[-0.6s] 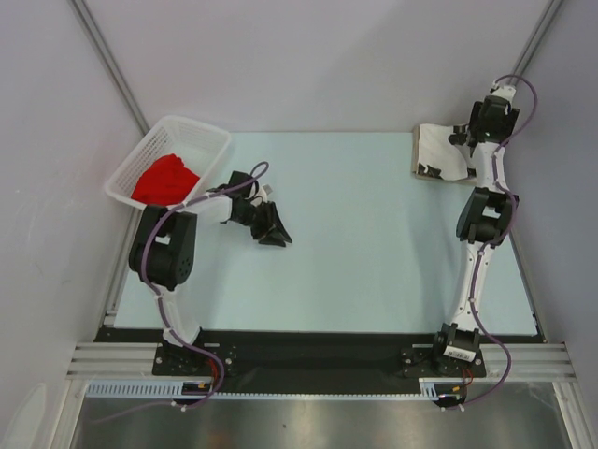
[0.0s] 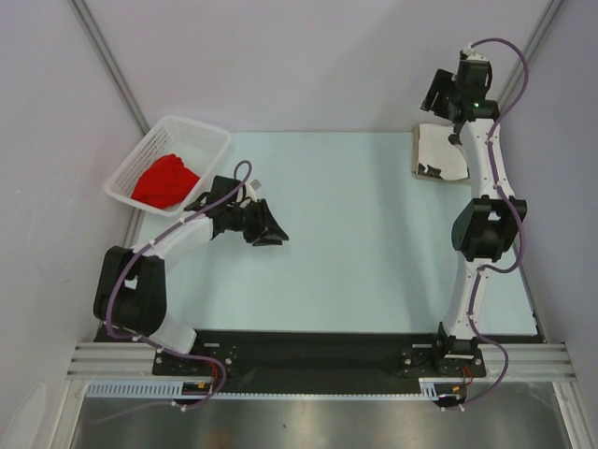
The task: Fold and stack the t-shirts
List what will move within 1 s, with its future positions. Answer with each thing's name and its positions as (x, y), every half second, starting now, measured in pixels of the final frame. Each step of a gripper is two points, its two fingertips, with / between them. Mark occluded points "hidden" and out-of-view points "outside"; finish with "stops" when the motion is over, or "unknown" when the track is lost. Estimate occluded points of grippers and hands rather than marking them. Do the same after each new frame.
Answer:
robot's left gripper: (283, 242)/(288, 238) (279, 240)/(286, 236) (264, 258)/(280, 253)
robot's right gripper: (426, 104)/(447, 112) (426, 138)/(429, 141) (394, 222)/(409, 244)

